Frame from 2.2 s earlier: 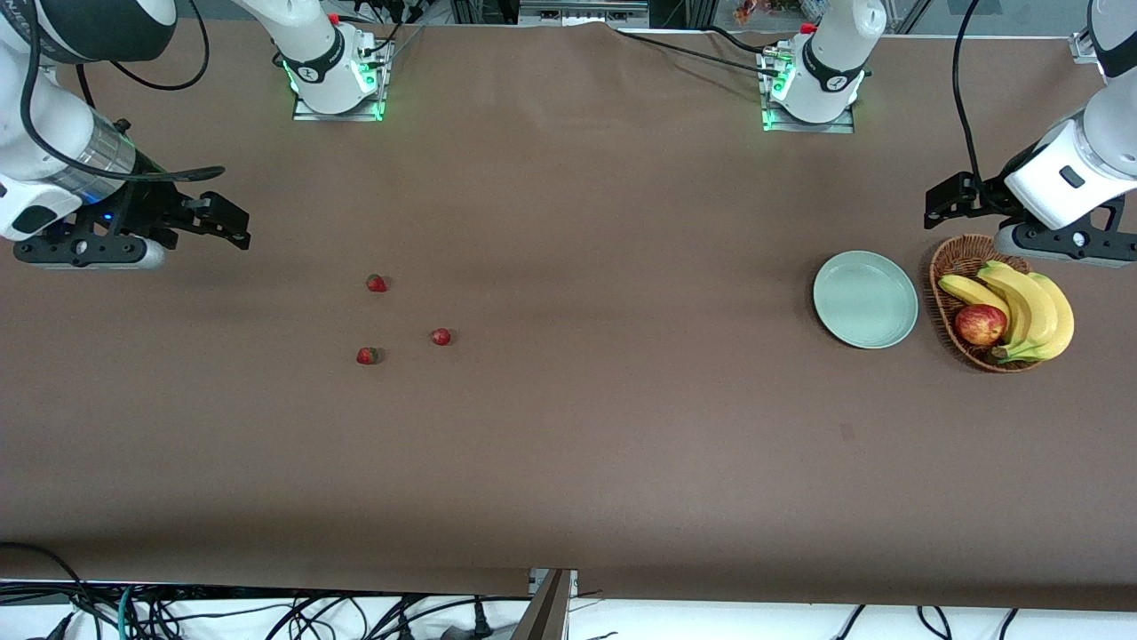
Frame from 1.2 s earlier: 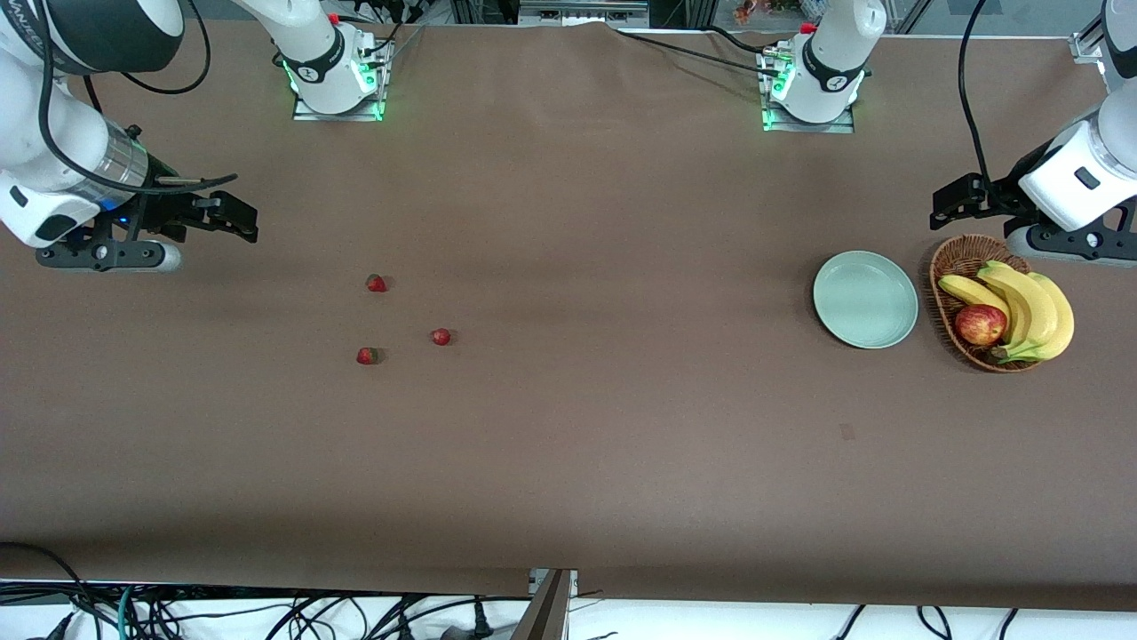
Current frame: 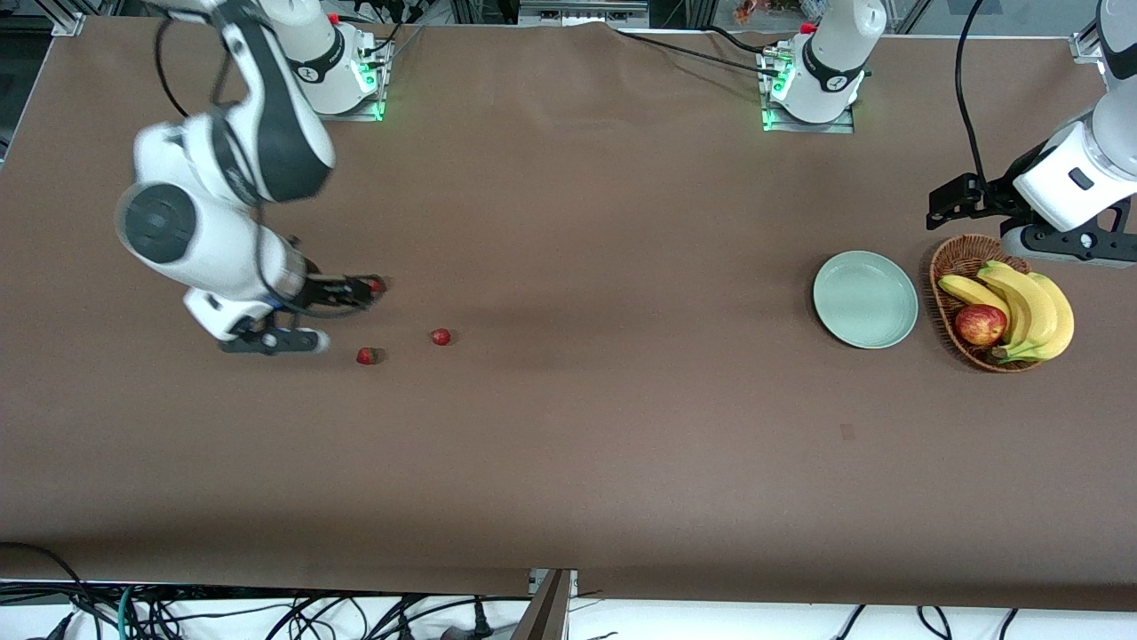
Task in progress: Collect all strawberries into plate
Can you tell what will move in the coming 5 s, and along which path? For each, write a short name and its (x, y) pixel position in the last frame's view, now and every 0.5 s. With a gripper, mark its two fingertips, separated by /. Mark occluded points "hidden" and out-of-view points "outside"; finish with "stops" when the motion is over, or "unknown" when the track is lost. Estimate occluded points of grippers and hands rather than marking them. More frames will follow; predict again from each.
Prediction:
red strawberry: (441, 336) (441, 336) (441, 336) (442, 335) (444, 334) hidden hidden (695, 341) (695, 341) (695, 341) hidden
robot's left gripper: (929, 223)/(997, 231) (929, 223)/(997, 231) (928, 223)/(996, 231) (928, 224)/(995, 232) (927, 224)/(995, 232) (927, 225)/(995, 233) (926, 230)/(993, 238) (914, 256)/(977, 263) (841, 274)/(898, 277) (706, 300)/(756, 294) (671, 345)/(717, 335)
robot's right gripper: (304, 305)/(361, 305) (393, 350)/(439, 355) (414, 345)/(454, 351) (427, 341)/(447, 345) (462, 340)/(475, 344) (568, 343)/(581, 349) (665, 319)/(676, 323) (633, 331)/(666, 348) (485, 366)/(530, 383) (365, 384)/(413, 391) (344, 366)/(386, 373)

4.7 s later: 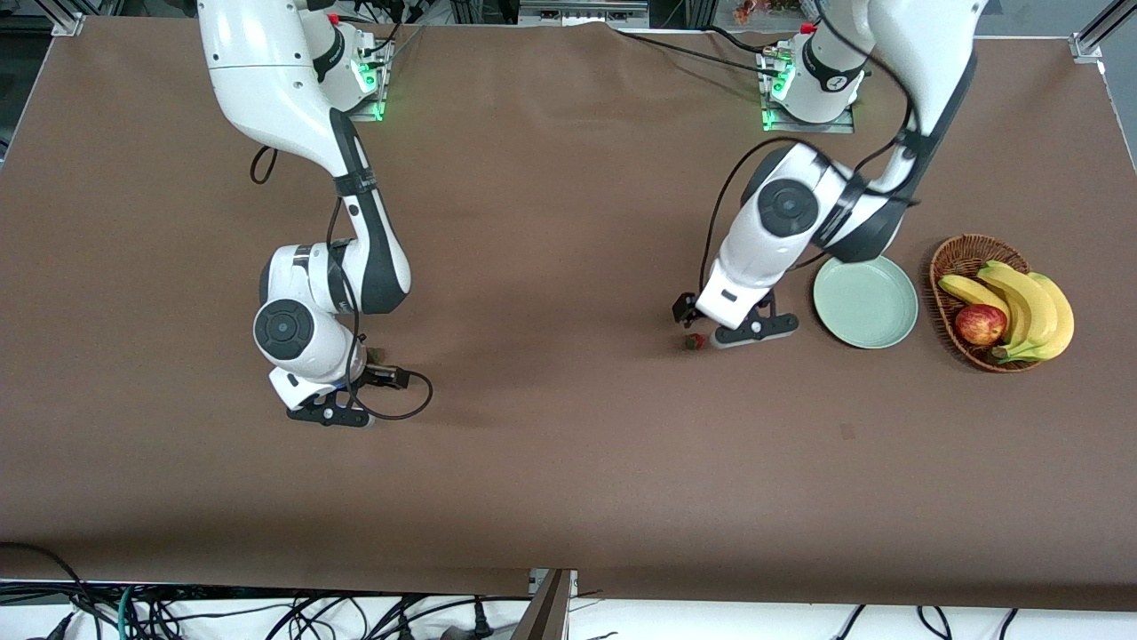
red strawberry: (695, 341) hidden hidden hidden hidden hidden hidden (894, 297) (895, 299) hidden (895, 299)
robot's left gripper: (686, 322)/(733, 313) (668, 347)/(712, 337) (675, 344)/(703, 338) (689, 344)/(706, 340) (791, 334)/(811, 331) (895, 319)/(914, 319) (890, 299)/(907, 301) (883, 295)/(919, 301) (867, 297)/(918, 303) (770, 296)/(820, 295) (670, 296)/(717, 286)
robot's right gripper: (347, 378)/(395, 384) (346, 360)/(383, 366) (356, 357)/(378, 360) (373, 367)/(391, 370) (474, 366)/(491, 372) (581, 362)/(596, 369) (674, 321)/(687, 328) (653, 330)/(681, 347) (540, 349)/(577, 367) (405, 331)/(445, 338) (353, 290)/(391, 296)

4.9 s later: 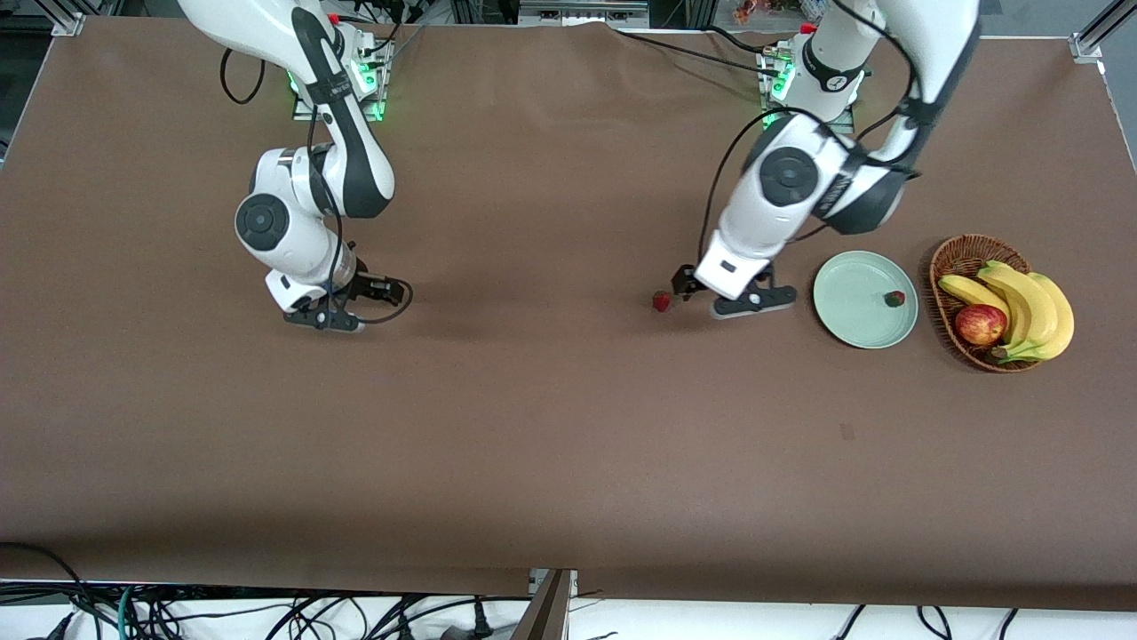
red strawberry: (661, 302) hidden hidden hidden hidden hidden (879, 309) (851, 292) (830, 279) stops
robot's left gripper: (687, 295)/(735, 287) (642, 299)/(685, 287) (639, 304)/(676, 294) (649, 306)/(664, 302) (707, 322)/(724, 318) (844, 319)/(862, 318) (872, 306)/(888, 307) (857, 296)/(882, 299) (844, 296)/(893, 301) (734, 280)/(783, 277) (662, 273)/(708, 263)
robot's right gripper: (356, 297)/(394, 303) (355, 285)/(390, 290) (367, 289)/(382, 291) (378, 303)/(394, 306) (464, 337)/(480, 341) (590, 336)/(604, 343) (651, 309)/(671, 318) (603, 326)/(641, 347) (508, 336)/(554, 361) (411, 332)/(461, 355) (258, 267)/(316, 286)

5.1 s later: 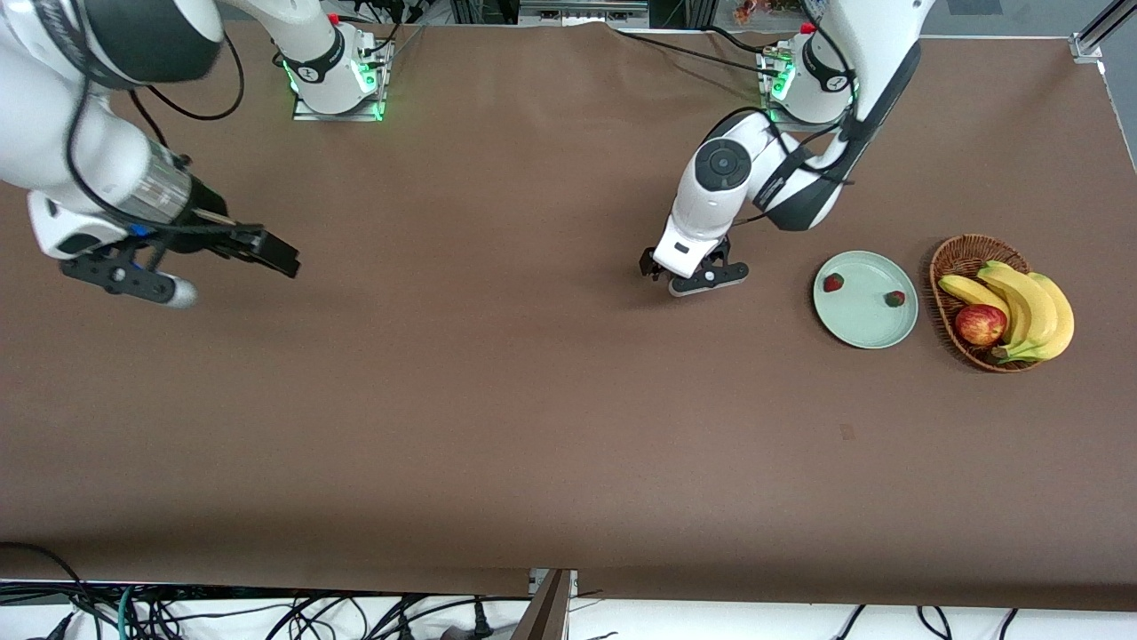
robot's left gripper: (654, 275)/(699, 265) (651, 280)/(693, 271) (665, 282)/(683, 277) (674, 294)/(689, 289) (754, 310)/(771, 306) (853, 308)/(870, 308) (841, 301)/(860, 302) (853, 300)/(903, 304) (897, 269)/(957, 274) (916, 237)/(984, 244) (934, 231)/(1002, 236)
robot's right gripper: (235, 255)/(294, 272) (194, 226)/(253, 240) (186, 229)/(250, 237) (167, 228)/(232, 233) (158, 236)/(224, 241) (149, 246)/(217, 251) (138, 246)/(208, 251) stops

